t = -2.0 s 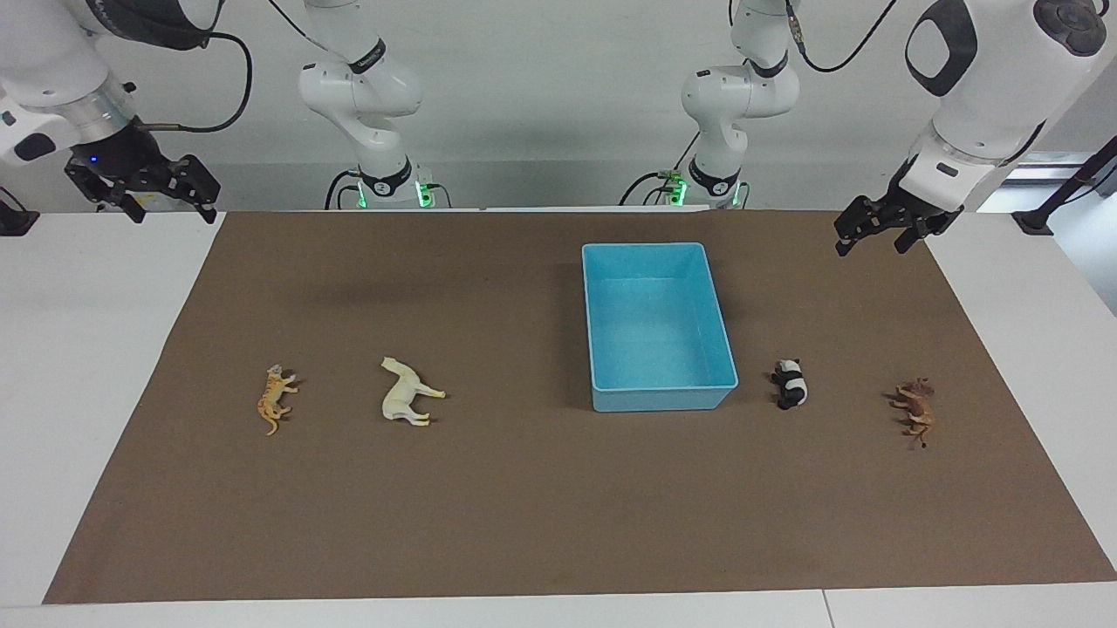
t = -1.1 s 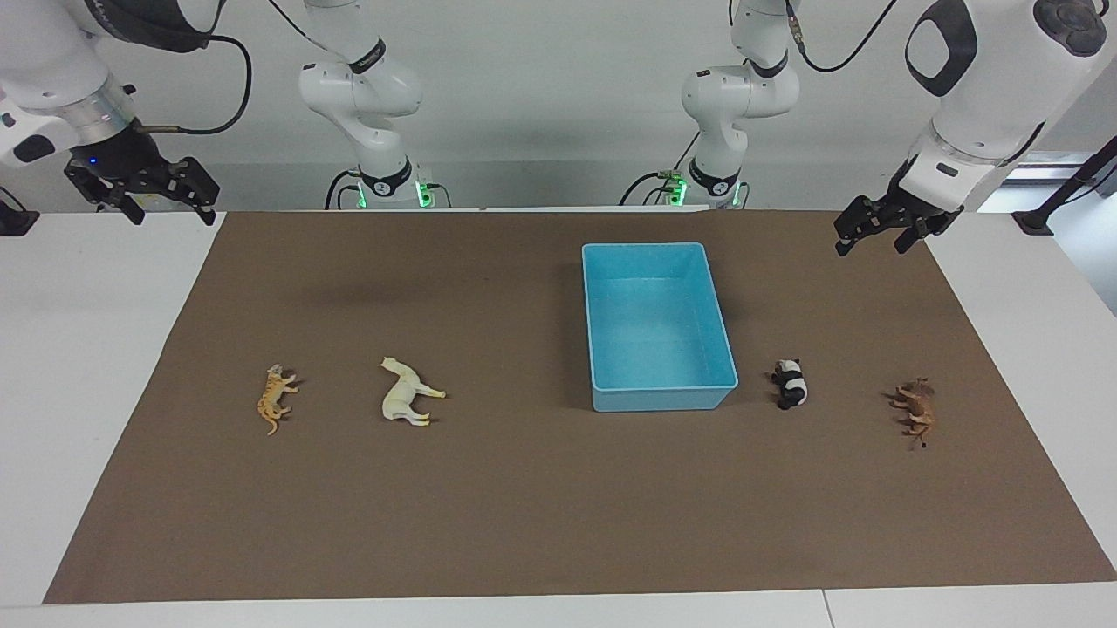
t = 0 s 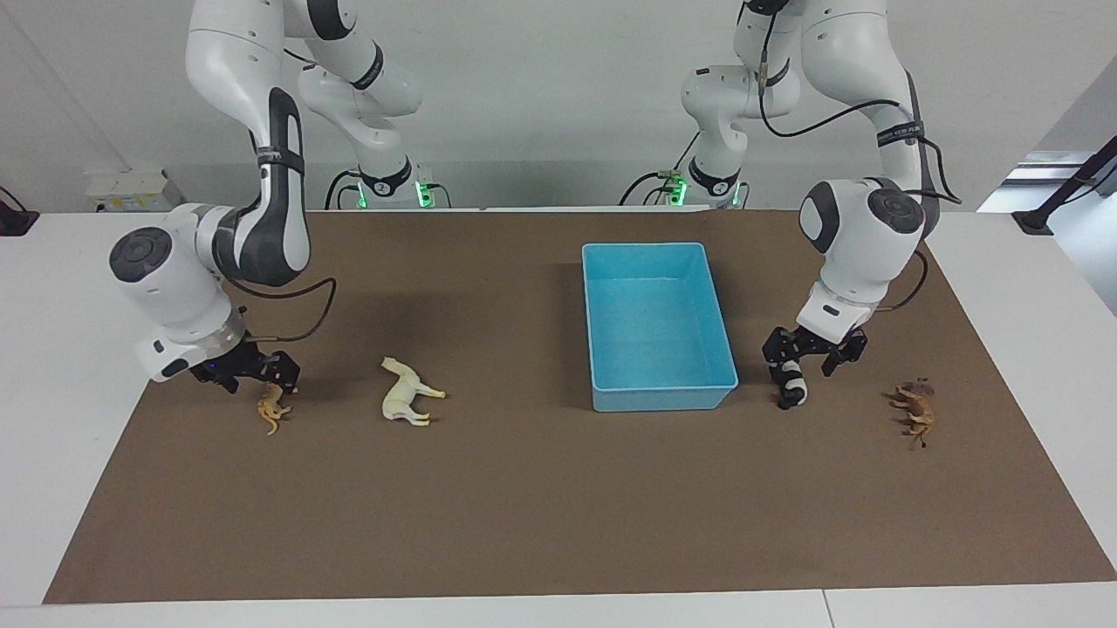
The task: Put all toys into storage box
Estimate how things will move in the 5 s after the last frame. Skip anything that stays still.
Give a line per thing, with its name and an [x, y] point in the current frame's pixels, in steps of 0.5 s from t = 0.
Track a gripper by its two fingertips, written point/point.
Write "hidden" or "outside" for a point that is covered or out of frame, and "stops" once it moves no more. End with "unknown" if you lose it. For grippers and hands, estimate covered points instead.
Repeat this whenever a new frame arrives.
orange toy tiger: [274, 398] [272, 401] [274, 403] [272, 403] [253, 375] [233, 328] [253, 309] [449, 264] [614, 258] [657, 303] [675, 317]
toy panda: [791, 384] [791, 384] [791, 384] [791, 382] [772, 364] [716, 341] [651, 342] [634, 342] [634, 342] [626, 343] [623, 345]
robot's left gripper: [777, 375]/[826, 374] [774, 392]/[821, 392] [768, 388]/[814, 387] [777, 389]/[801, 389] [794, 375]/[815, 374] [690, 332]/[711, 328] [697, 331]/[746, 319] [865, 347]/[919, 347] [902, 362]/[956, 366] [900, 381]/[952, 387] [886, 390]/[937, 396]
robot's right gripper: [235, 391]/[287, 392] [249, 402]/[299, 404] [262, 405]/[295, 406] [263, 406]/[293, 407] [246, 381]/[277, 382] [207, 311]/[243, 312] [215, 301]/[252, 301] [441, 265]/[476, 269] [613, 256]/[646, 260] [633, 284]/[671, 288] [583, 291]/[634, 306]

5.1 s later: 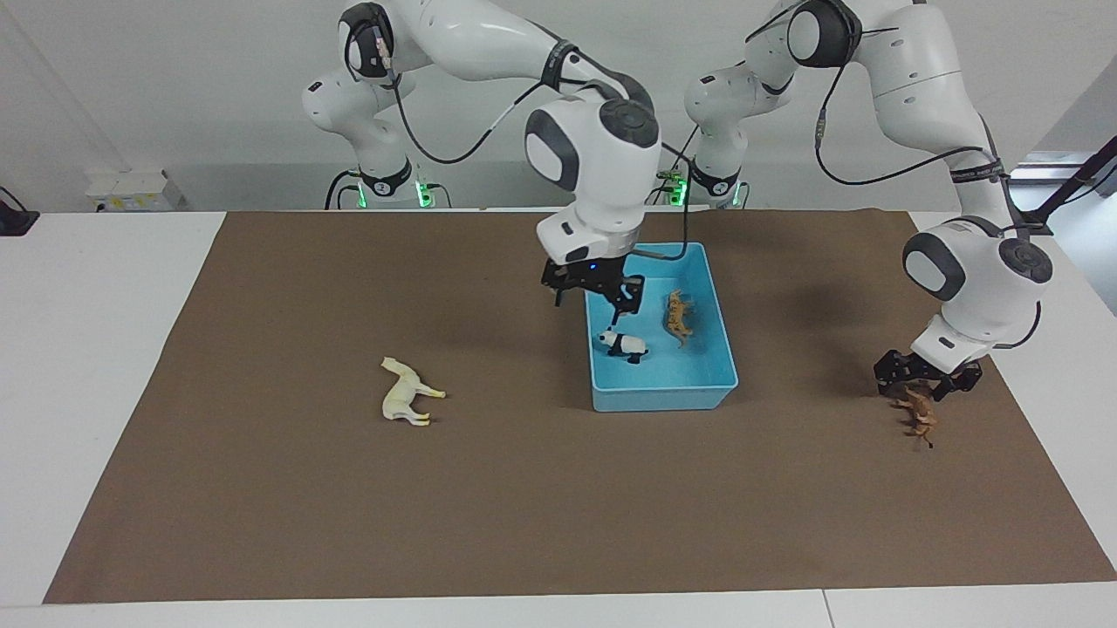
cream toy horse: [407, 392] [407, 393] [407, 394] [407, 396] [408, 396] [397, 355] [420, 311] [529, 270] [633, 297] [648, 338] [648, 338]
brown toy lion: [916, 410] [921, 410] [914, 412] [910, 409] [899, 401] [720, 337] [689, 350] stops
robot's left gripper: [887, 391]/[937, 396] [888, 396]/[939, 401] [892, 404]/[926, 408] [893, 403]/[917, 405] [867, 389]/[892, 388] [693, 323]/[718, 317] [666, 309]/[716, 296] [820, 287]/[875, 280] [859, 253]/[916, 249] [850, 252]/[907, 250] [840, 248]/[895, 247]
robot's right gripper: [565, 302]/[617, 318] [402, 380]/[451, 404] [381, 392]/[427, 406] [378, 394]/[424, 405] [394, 397]/[418, 402] [384, 360]/[407, 366] [414, 303]/[440, 307] [557, 261]/[582, 263] [647, 292]/[671, 292] [615, 282]/[669, 290] [424, 316]/[481, 334]

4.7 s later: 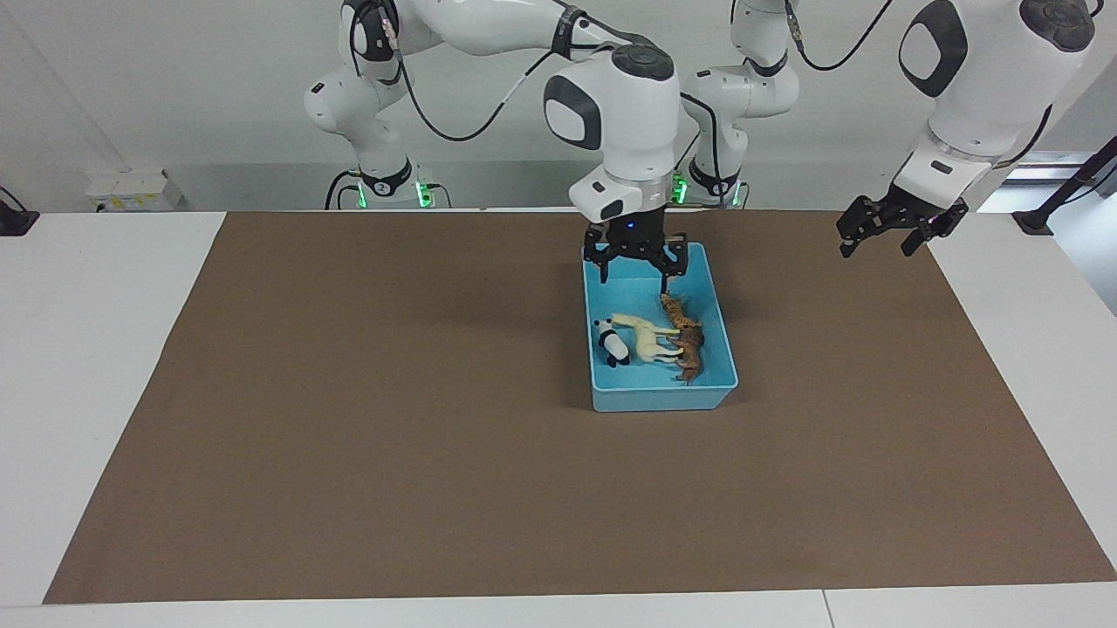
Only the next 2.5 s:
robot's right gripper: [574, 285]/[630, 297] [346, 334]/[405, 349] [210, 327]/[276, 329] [164, 266]/[230, 263] [164, 221]/[231, 217] [159, 215]/[227, 212]

